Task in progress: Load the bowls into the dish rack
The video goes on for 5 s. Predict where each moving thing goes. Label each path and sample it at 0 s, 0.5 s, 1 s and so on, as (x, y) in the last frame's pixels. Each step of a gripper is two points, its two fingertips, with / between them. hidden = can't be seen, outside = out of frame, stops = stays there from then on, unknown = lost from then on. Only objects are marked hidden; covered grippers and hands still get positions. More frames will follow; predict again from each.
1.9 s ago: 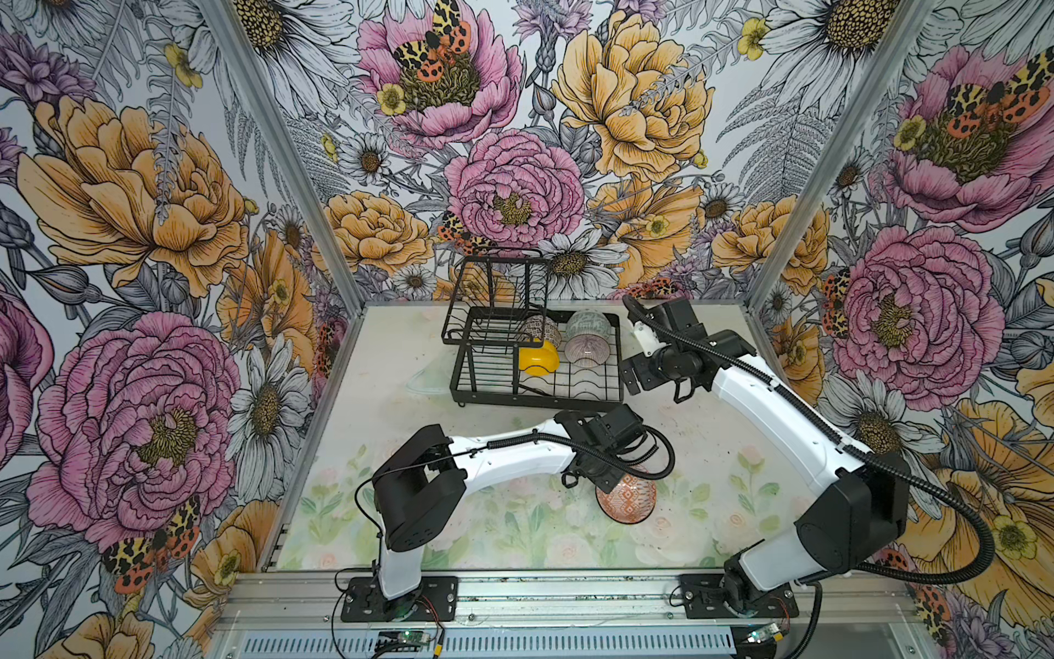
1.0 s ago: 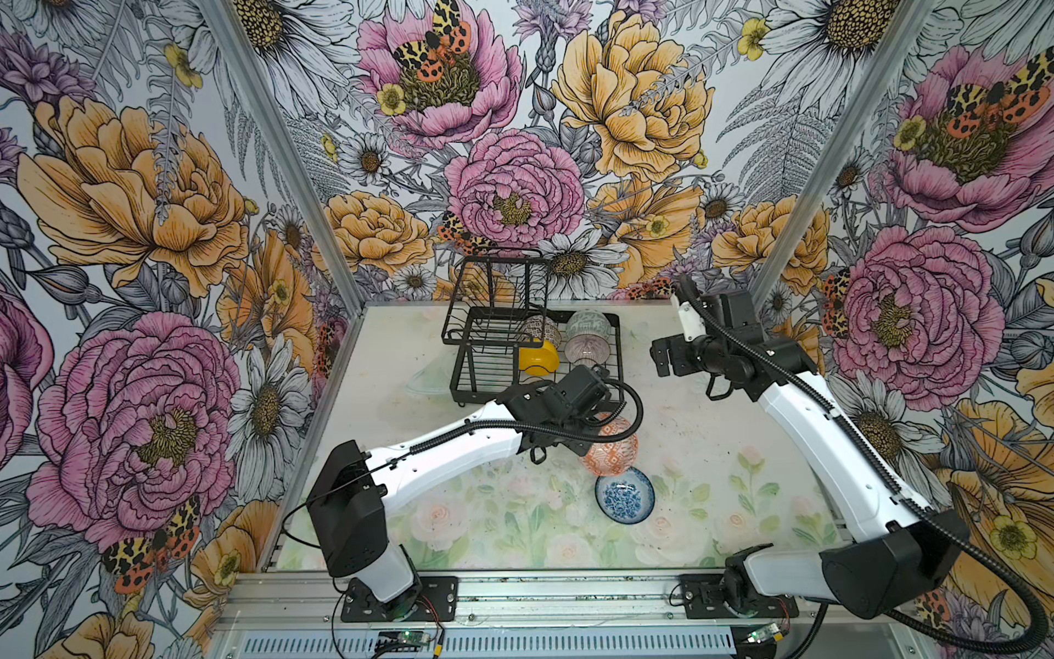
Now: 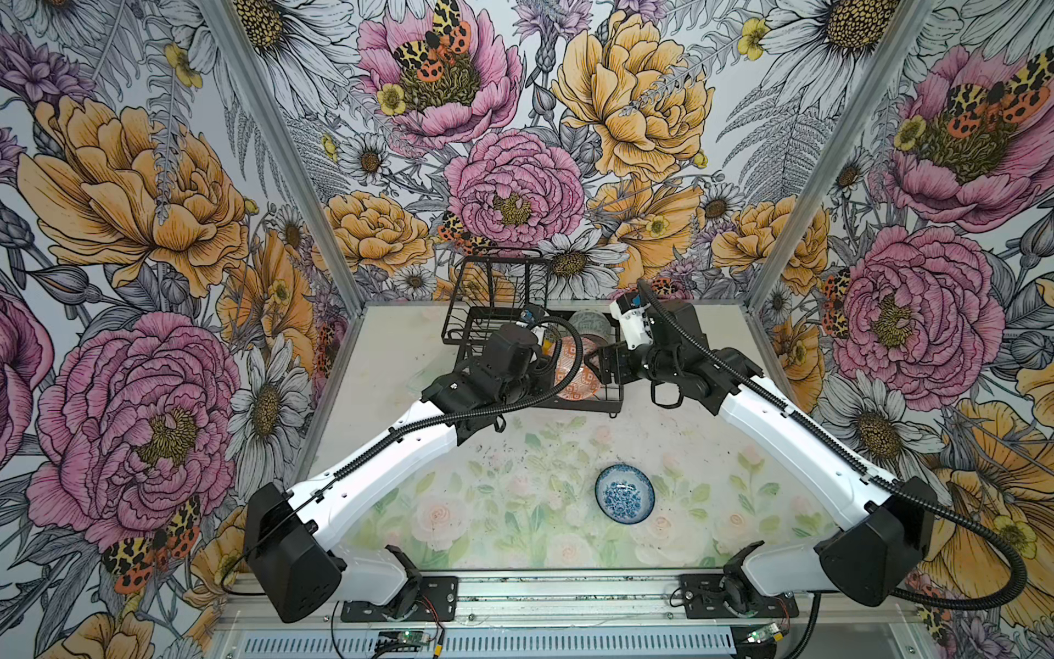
red patterned bowl: (580, 369) (581, 369) (581, 369) (582, 366) (576, 361) (560, 365) (550, 373) (539, 377) hidden hidden hidden
robot's left gripper: (547, 359)/(549, 359) (553, 363)/(554, 363) (553, 357)/(554, 358) (519, 350)/(562, 364) (495, 356)/(539, 370) (487, 360)/(531, 373) (483, 365)/(527, 378) stops
robot's right gripper: (585, 360)/(617, 351) (585, 357)/(604, 352) (589, 359)/(595, 358) (595, 357)/(600, 356) (597, 339)/(602, 335) (585, 360)/(589, 355) (570, 355)/(574, 351) (564, 356)/(567, 351) stops

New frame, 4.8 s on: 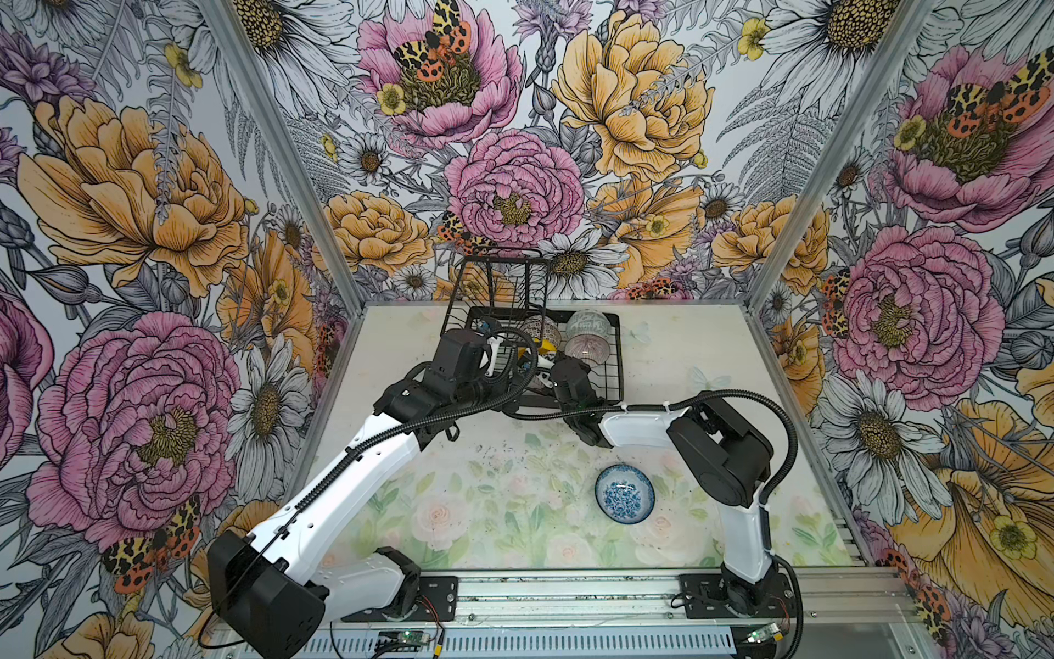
robot's left gripper: (481, 369)/(524, 382) (481, 370)/(524, 383) (482, 371)/(525, 383) (484, 373)/(527, 385) (484, 373)/(527, 385) (484, 375)/(526, 387) (484, 375)/(526, 387) (483, 375)/(526, 387) (478, 377)/(521, 389) (501, 409)/(541, 428) (554, 454)/(589, 473)
robot's right gripper: (558, 356)/(561, 352) (553, 354)/(556, 350) (546, 356)/(549, 351) (544, 357)/(548, 352) (544, 362)/(547, 358) (543, 369)/(549, 359) (547, 370)/(556, 356) (553, 379)/(569, 352) (574, 384)/(599, 349) (599, 371)/(634, 346) (604, 371)/(641, 353)

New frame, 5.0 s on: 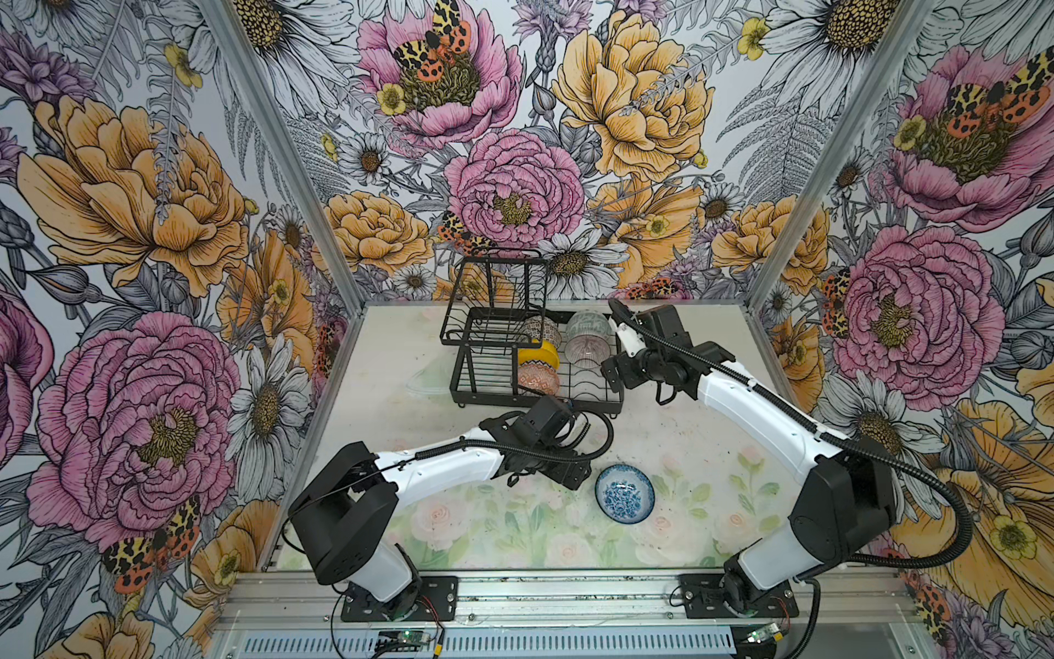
blue patterned bowl: (624, 493) (624, 493) (624, 493) (620, 495) (604, 472) (575, 419) (572, 387) (577, 375) (581, 371) (584, 371) (591, 371)
robot's left gripper: (554, 454)/(589, 473) (587, 466)/(609, 480) (597, 472)/(611, 481) (604, 483)/(606, 485) (586, 456)/(588, 457) (546, 400)/(549, 400) (544, 379)/(547, 379) (552, 364)/(554, 365) (557, 361)/(559, 361) (562, 360)/(564, 360) (534, 357)/(571, 370)
robot's right gripper: (604, 371)/(641, 353) (604, 373)/(642, 355) (605, 374)/(642, 355) (605, 375)/(642, 357) (615, 371)/(654, 355) (616, 361)/(656, 347) (595, 371)/(629, 356) (584, 370)/(613, 360) stops

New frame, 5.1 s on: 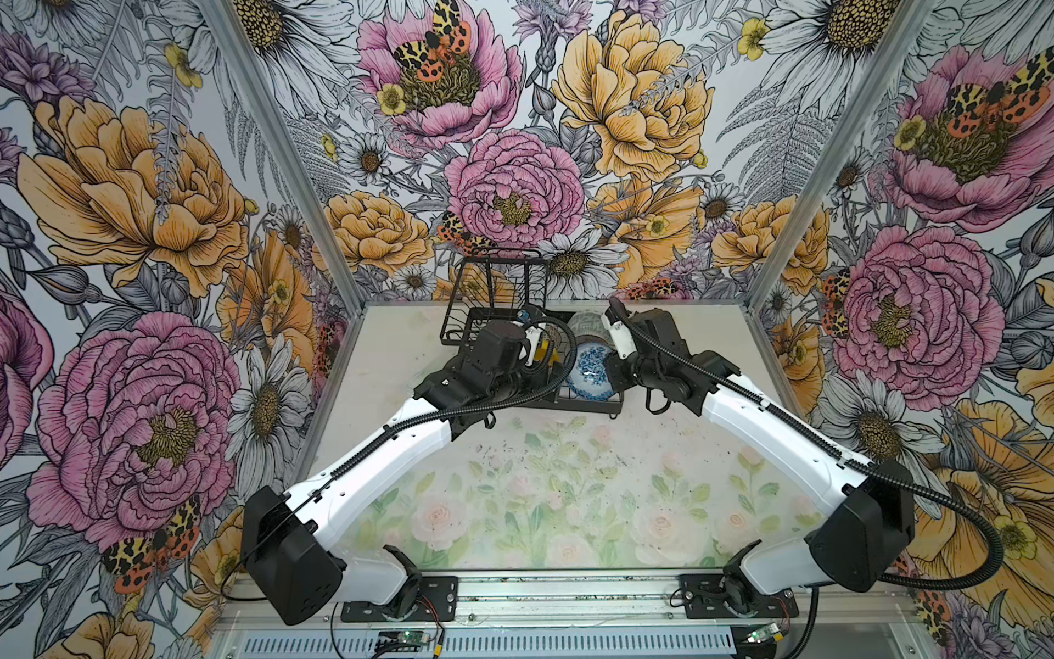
robot's left gripper: (524, 355)/(566, 370) (506, 366)/(548, 383) (503, 367)/(544, 384) (504, 369)/(545, 387) (503, 368)/(544, 387) (504, 369)/(544, 387) (504, 372)/(544, 391) (504, 374)/(544, 392) (499, 372)/(539, 390) (448, 375)/(493, 383) (385, 414)/(429, 404)
robot's right gripper: (607, 361)/(613, 358) (621, 352)/(627, 348) (606, 353)/(610, 348) (599, 355)/(602, 350) (593, 359)/(596, 354) (593, 361)/(597, 354) (586, 368)/(596, 352) (583, 373)/(603, 341) (586, 365)/(611, 334) (604, 366)/(638, 336) (667, 388)/(713, 384)

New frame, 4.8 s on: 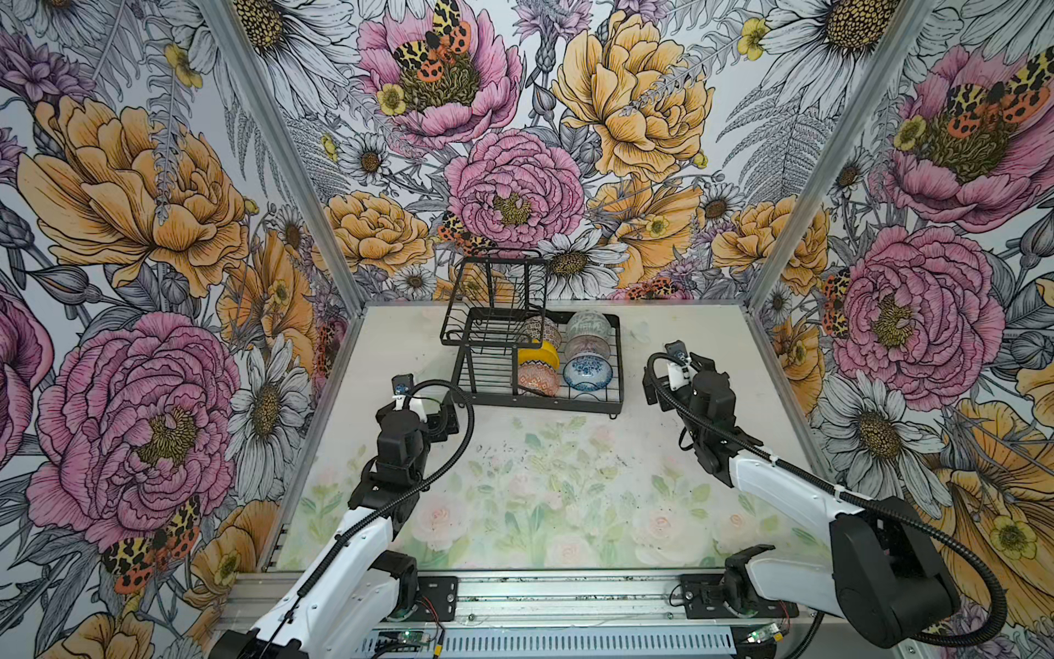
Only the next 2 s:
robot's left gripper: (403, 398)/(449, 394) (388, 397)/(430, 388) (372, 394)/(414, 382) (395, 392)/(436, 385) (391, 387)/(432, 380)
robot's right gripper: (645, 369)/(689, 356) (691, 387)/(738, 391) stops

